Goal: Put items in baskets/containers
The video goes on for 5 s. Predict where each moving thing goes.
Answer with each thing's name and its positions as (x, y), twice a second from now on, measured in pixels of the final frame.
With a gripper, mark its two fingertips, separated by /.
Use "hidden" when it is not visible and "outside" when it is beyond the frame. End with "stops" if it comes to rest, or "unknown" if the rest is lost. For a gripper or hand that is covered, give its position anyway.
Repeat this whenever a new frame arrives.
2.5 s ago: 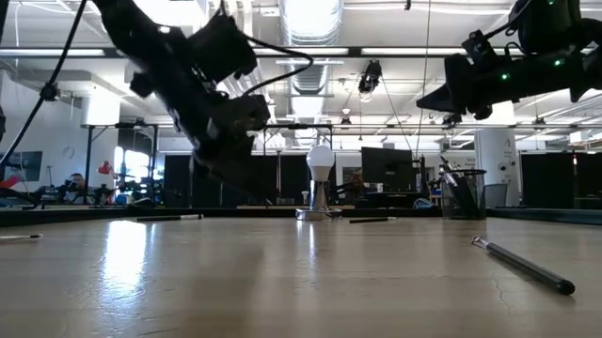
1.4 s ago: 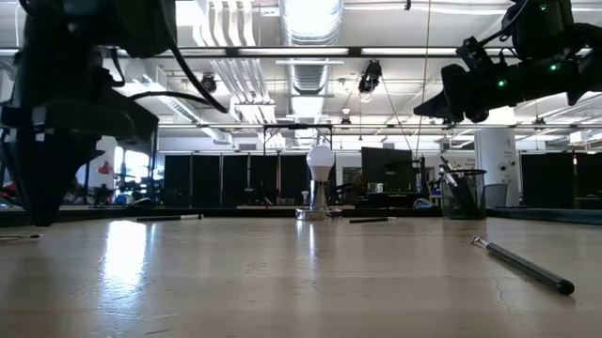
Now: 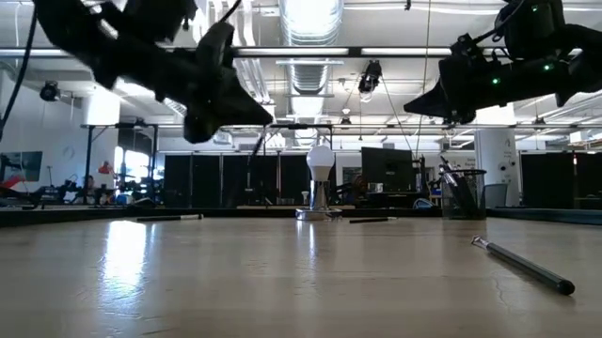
black pen with silver tip: (248, 164) (305, 145) (312, 134) (314, 133) (317, 132) (337, 136) (366, 124) (411, 124) (422, 126) (421, 105) (449, 105)
robot's left gripper: (266, 122)/(266, 122) (305, 100)/(305, 100) (307, 85)/(307, 85) (307, 85)/(307, 85) (305, 90)/(304, 89) (304, 92)/(303, 87) (303, 94)/(303, 94) (303, 97)/(303, 97) stops
robot's right gripper: (404, 109)/(404, 109) (357, 113)/(358, 117) (315, 97)/(315, 109) (300, 102)/(301, 106) (305, 110)/(305, 111) (324, 115)/(324, 116) (357, 96)/(357, 96) (405, 109)/(405, 109) (412, 105)/(412, 105) (408, 75)/(408, 75) (443, 88)/(444, 88)

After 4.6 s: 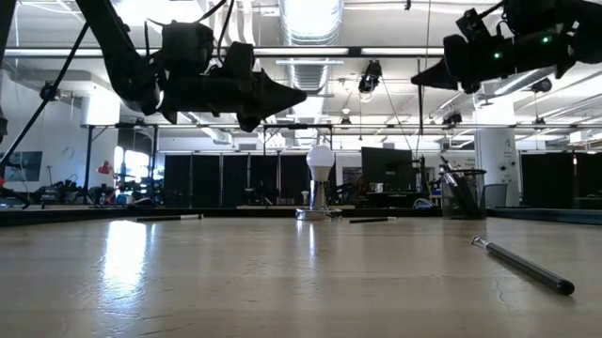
black pen with silver tip: (420, 101) (456, 106) (471, 115) (464, 146) (465, 174) (466, 187) (466, 187) (466, 187) (466, 187) hidden hidden
black pen with clear cap: (523, 266) (523, 266) (523, 266) (523, 266) (523, 266) (523, 266) (523, 266) (523, 266) (523, 266) (528, 263) (535, 260)
robot's left gripper: (303, 98)/(303, 98) (302, 100)/(302, 100) (302, 102)/(302, 102) (301, 106)/(301, 106) (301, 107)/(301, 107) (294, 121)/(294, 121) (289, 118)/(289, 118) (288, 120)/(288, 120) stops
robot's right gripper: (412, 80)/(412, 81) (448, 90)/(448, 90) (464, 103)/(464, 103) (455, 126)/(455, 126) (453, 153)/(455, 153) (458, 139)/(462, 139) (453, 115)/(453, 115) (434, 126)/(434, 126) (447, 169)/(449, 170) (459, 193)/(487, 198) (460, 230)/(484, 236)

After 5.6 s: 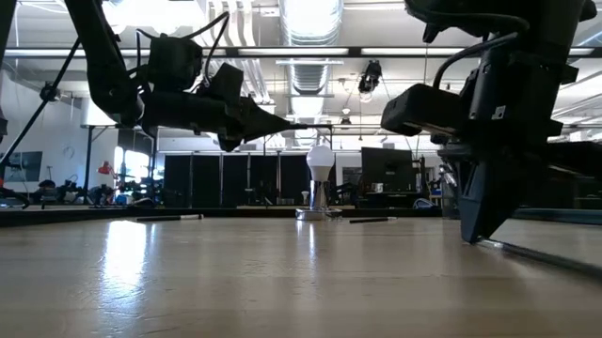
black pen with clear cap: (543, 256) (427, 167) (343, 81) (325, 62) (325, 57) (320, 58) (316, 74) (316, 72) (325, 76) (375, 96) (445, 134)
robot's left gripper: (287, 126)/(287, 126) (289, 114)/(289, 114) (301, 75)/(300, 68) (317, 83)/(318, 72) (319, 77)/(319, 65) (321, 71)/(321, 63) (316, 84)/(316, 84) (316, 83)/(316, 82) (315, 87)/(316, 86) (311, 106)/(312, 97) (309, 108)/(311, 99)
robot's right gripper: (468, 243)/(470, 244) (388, 140)/(388, 140) (342, 46)/(342, 46) (327, 21)/(327, 21) (323, 16)/(323, 16) (321, 13)/(321, 13) (340, 33)/(343, 41) (312, 47)/(315, 61) (309, 44)/(309, 44) (364, 69)/(364, 69) (438, 115)/(439, 115)

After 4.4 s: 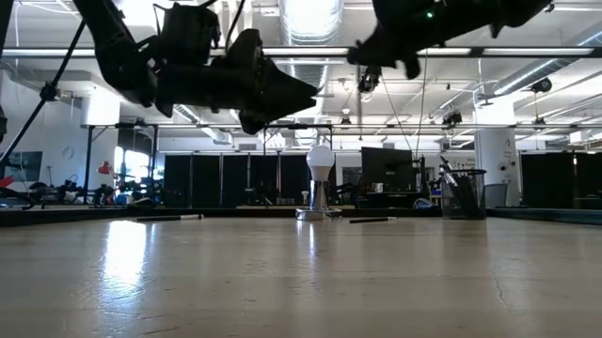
black pen with clear cap: (358, 88) (442, 128) (454, 159) (460, 177) (461, 185) stops
slim black pen: (373, 221) (373, 221) (373, 221) (373, 221) (373, 221) (373, 221) (373, 221) (373, 221) (359, 207) (340, 190) (316, 171)
robot's left gripper: (312, 103)/(314, 94) (309, 108)/(311, 99) (308, 110)/(310, 101) (308, 110)/(310, 101) (297, 117)/(298, 113) (288, 126)/(288, 126) (288, 129)/(288, 129) (287, 132)/(287, 132) (283, 150)/(283, 149) (279, 175)/(282, 161) (274, 181)/(278, 166)
robot's right gripper: (346, 60)/(346, 60) (429, 109)/(429, 109) (448, 135)/(448, 135) (446, 157)/(450, 157) (429, 128)/(436, 129) (397, 177)/(397, 178) (390, 207)/(388, 207) (395, 222)/(392, 222) (390, 220)/(389, 220) (372, 191)/(372, 191) (352, 169)/(352, 169)

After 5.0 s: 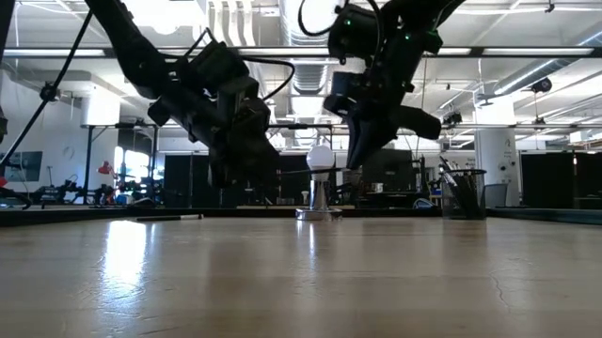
slim black pen: (316, 171) (304, 158) (303, 143) (293, 82) (315, 69) (333, 58) (337, 60) (375, 75) (443, 119) (454, 163) (458, 185)
robot's left gripper: (274, 181)/(278, 166) (275, 172)/(276, 168) (278, 166)/(278, 165) (284, 118)/(284, 117) (320, 94)/(319, 94) (335, 88)/(334, 88) (334, 90)/(334, 89) (322, 115)/(322, 108) (318, 119)/(318, 113) stops
robot's right gripper: (352, 169)/(352, 169) (339, 154)/(339, 154) (338, 125)/(333, 123) (351, 107)/(352, 110) (344, 42)/(346, 61) (336, 19)/(339, 35) (326, 32)/(326, 33) (365, 40)/(365, 41) (434, 106)/(434, 106) (447, 155)/(447, 155) (447, 167)/(450, 167)

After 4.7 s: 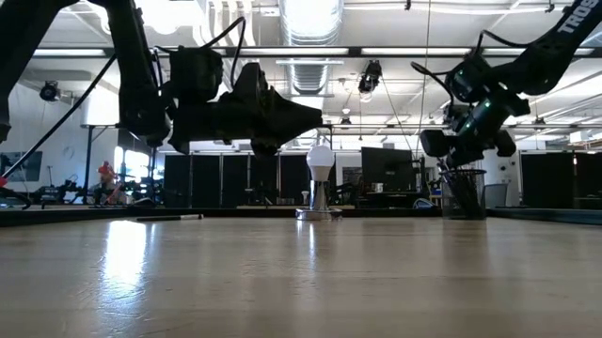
black and white marker: (169, 218) (169, 218) (169, 218) (169, 218) (169, 218) (169, 218) (169, 218) (169, 218) (184, 201) (202, 180) (220, 159)
robot's left gripper: (318, 122)/(318, 115) (318, 122)/(318, 116) (318, 123)/(318, 116) (313, 121)/(313, 117) (248, 123)/(248, 123) (203, 158)/(203, 158) (189, 183)/(189, 183) (196, 202)/(202, 202) (191, 214)/(195, 215) (200, 193)/(200, 193) (240, 139)/(240, 139)
robot's right gripper: (448, 167)/(448, 167) (447, 160)/(455, 160) (443, 155)/(452, 155) (425, 122)/(425, 122) (427, 116)/(427, 116) (430, 109)/(430, 109) stops

